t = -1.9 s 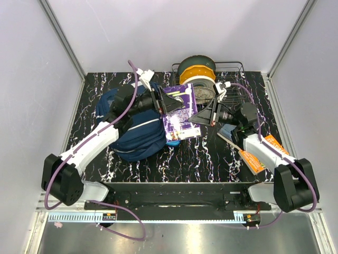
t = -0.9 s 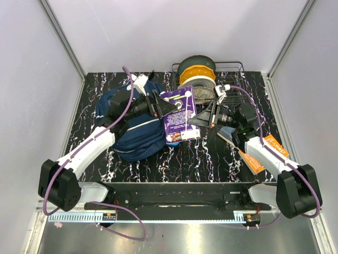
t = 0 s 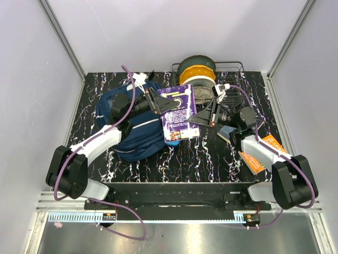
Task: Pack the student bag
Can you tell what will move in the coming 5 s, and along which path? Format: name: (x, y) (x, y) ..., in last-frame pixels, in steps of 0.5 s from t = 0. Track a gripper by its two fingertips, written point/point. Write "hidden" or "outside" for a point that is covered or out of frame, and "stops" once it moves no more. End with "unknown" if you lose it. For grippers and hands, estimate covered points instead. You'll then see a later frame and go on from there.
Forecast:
purple book: (178, 113) (173, 112) (168, 112) (163, 112) (162, 113) (164, 114) (186, 115) (204, 117) (203, 119) (202, 120) (200, 121)
left gripper: (179, 104)/(177, 107) (172, 103)/(169, 106) (164, 102)/(162, 105) (158, 101)/(155, 105) (156, 102)/(153, 106) (157, 102)/(150, 116) (158, 117)/(151, 134) (160, 129)/(154, 148) (160, 131)/(152, 147) (155, 136)/(149, 147) (152, 139)/(148, 145)
right gripper: (187, 120)/(190, 122) (183, 121)/(187, 125) (179, 122)/(184, 127) (175, 123)/(181, 129) (171, 121)/(175, 126) (173, 121)/(176, 124) (192, 122)/(195, 125) (208, 123)/(210, 127) (207, 124)/(210, 128) stops

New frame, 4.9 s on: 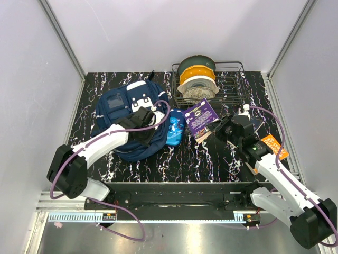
purple book: (201, 121) (193, 125) (180, 128) (169, 129) (163, 126) (156, 123) (150, 116) (146, 115) (145, 117) (146, 121) (146, 122)
navy blue backpack: (132, 121) (133, 120) (134, 120) (136, 120) (139, 122) (142, 124) (143, 126) stops
left gripper: (153, 140)/(149, 146) (144, 130)/(142, 133) (146, 122)/(144, 125) (147, 116)/(145, 120) (148, 116)/(146, 120) (148, 116)/(146, 120) (146, 115)/(144, 119) stops
right gripper: (206, 125)/(209, 129) (200, 129)/(203, 132) (191, 131)/(193, 134) (181, 132)/(184, 134) (171, 128)/(173, 131) (161, 125)/(163, 128) (156, 118)/(158, 123) (152, 117)/(154, 122) (149, 119)/(152, 127) (150, 121)/(156, 133) (151, 127)/(159, 136)

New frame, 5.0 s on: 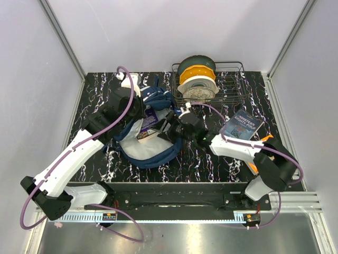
navy blue backpack: (143, 127) (136, 122) stops
blue Nineteen Eighty-Four book: (240, 129) (240, 129) (240, 129) (240, 129) (240, 129) (240, 129) (235, 128) (226, 130) (223, 134) stops
left gripper: (145, 115)/(143, 119) (146, 109)/(147, 128) (167, 109)/(162, 124) (188, 117)/(178, 128) (198, 122)/(186, 130) (198, 123)/(186, 130) (198, 124)/(186, 131) (198, 125)/(187, 131) (204, 122)/(194, 129) (211, 123)/(202, 128) (217, 129)/(208, 133)
right gripper: (152, 128)/(159, 137) (196, 123)/(203, 133) (246, 127)/(250, 138) (251, 128)/(255, 139) (250, 130)/(254, 140) (249, 132)/(251, 141) (245, 133)/(246, 142) (236, 135)/(239, 144) (234, 134)/(236, 146) (234, 131)/(236, 146) (233, 131)/(235, 146)

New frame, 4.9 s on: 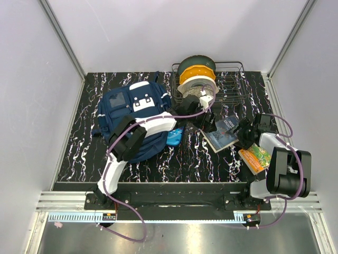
blue Nineteen Eighty-Four book: (223, 134) (223, 134) (222, 134) (219, 136) (218, 138) (211, 130) (200, 123) (194, 123) (187, 123) (148, 112) (147, 114)
left gripper: (217, 129)/(207, 132) (219, 130)/(210, 133) (218, 130)/(209, 132) (211, 136)/(202, 138) (212, 141)/(202, 142) (196, 123)/(186, 128) (194, 114)/(185, 121) (191, 111)/(186, 116) (186, 110)/(184, 113) (144, 101)/(141, 106) (140, 104)/(138, 109)
right gripper: (233, 131)/(236, 146) (232, 131)/(235, 146) (231, 132)/(234, 146) (230, 136)/(233, 143) (227, 134)/(232, 139) (221, 129)/(224, 133) (211, 123)/(214, 126) (204, 122)/(207, 124) (197, 120)/(201, 123) (191, 117)/(199, 126) (173, 120)/(177, 131)

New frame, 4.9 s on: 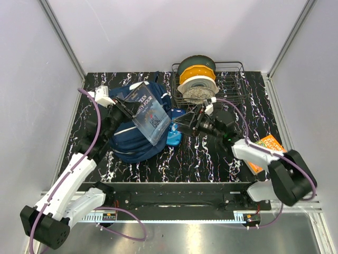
blue Nineteen Eighty-Four book: (147, 114) (147, 114) (147, 113) (147, 112) (146, 111) (147, 110) (154, 111) (175, 111) (203, 118) (207, 119) (208, 119)
left gripper: (140, 104)/(138, 109) (140, 104)/(138, 110) (140, 105)/(137, 110) (137, 104)/(135, 109) (135, 102)/(133, 108) (135, 103)/(133, 108) (137, 104)/(133, 114) (142, 111)/(135, 128) (157, 127)/(151, 142) (162, 131)/(155, 146) (164, 131)/(157, 148)
right gripper: (174, 120)/(178, 131) (168, 122)/(173, 133) (162, 123)/(168, 134) (161, 122)/(166, 131) (159, 121)/(165, 128) (159, 120)/(163, 125) (163, 119)/(165, 123) (182, 119)/(185, 123) (205, 126)/(208, 131) (208, 127)/(211, 131) (209, 127)/(212, 132)

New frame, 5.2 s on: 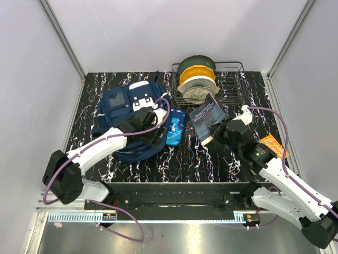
purple book: hidden hidden hidden hidden hidden (138, 118) (139, 119) (142, 123) stops
navy blue backpack: (134, 122) (134, 122) (134, 122) (134, 122) (134, 122) (136, 122) (137, 123) (141, 125) stops
blue Nineteen Eighty-Four book: (208, 120) (207, 120) (207, 120) (206, 120) (198, 124) (179, 130) (169, 129) (162, 127) (149, 118) (144, 116) (146, 120)
left gripper: (164, 130)/(156, 147) (163, 130)/(157, 146) (158, 136)/(153, 146) (152, 136)/(149, 141) (147, 128)/(144, 132) (146, 115)/(143, 119) (148, 113)/(146, 117) (153, 114)/(151, 118) (153, 114)/(150, 118) (151, 113)/(148, 117) (148, 113)/(146, 116)
right gripper: (209, 127)/(211, 132) (208, 128)/(211, 132) (208, 128)/(211, 132) (207, 128)/(210, 133) (202, 130)/(204, 135) (187, 134)/(190, 137) (179, 133)/(181, 136) (170, 130)/(172, 133) (153, 122)/(156, 127) (148, 120)/(151, 125) (148, 122)/(153, 132)

